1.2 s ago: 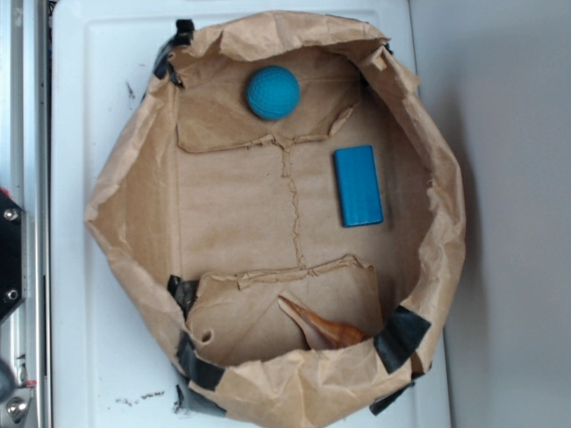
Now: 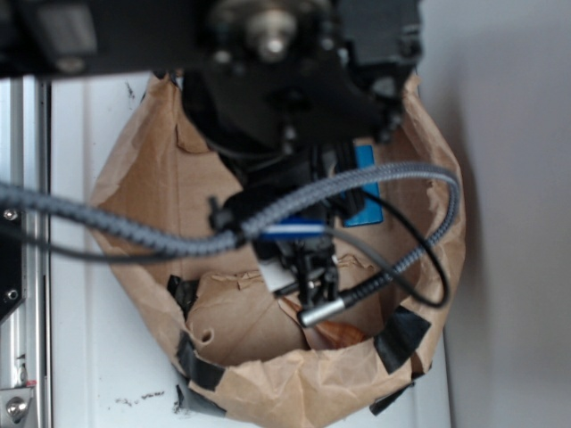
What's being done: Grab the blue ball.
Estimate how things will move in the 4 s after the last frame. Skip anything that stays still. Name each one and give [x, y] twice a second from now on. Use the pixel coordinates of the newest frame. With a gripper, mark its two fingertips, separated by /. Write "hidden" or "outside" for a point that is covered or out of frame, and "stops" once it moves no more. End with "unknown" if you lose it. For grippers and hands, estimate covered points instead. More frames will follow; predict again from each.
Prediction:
black robot gripper: [279, 284]/[330, 263] [295, 223]/[332, 192] [309, 167]/[335, 139] [330, 144]/[343, 109] [346, 133]/[350, 94] [349, 123]/[352, 85] [349, 112]/[355, 75] [340, 120]/[350, 84] [332, 127]/[343, 91]

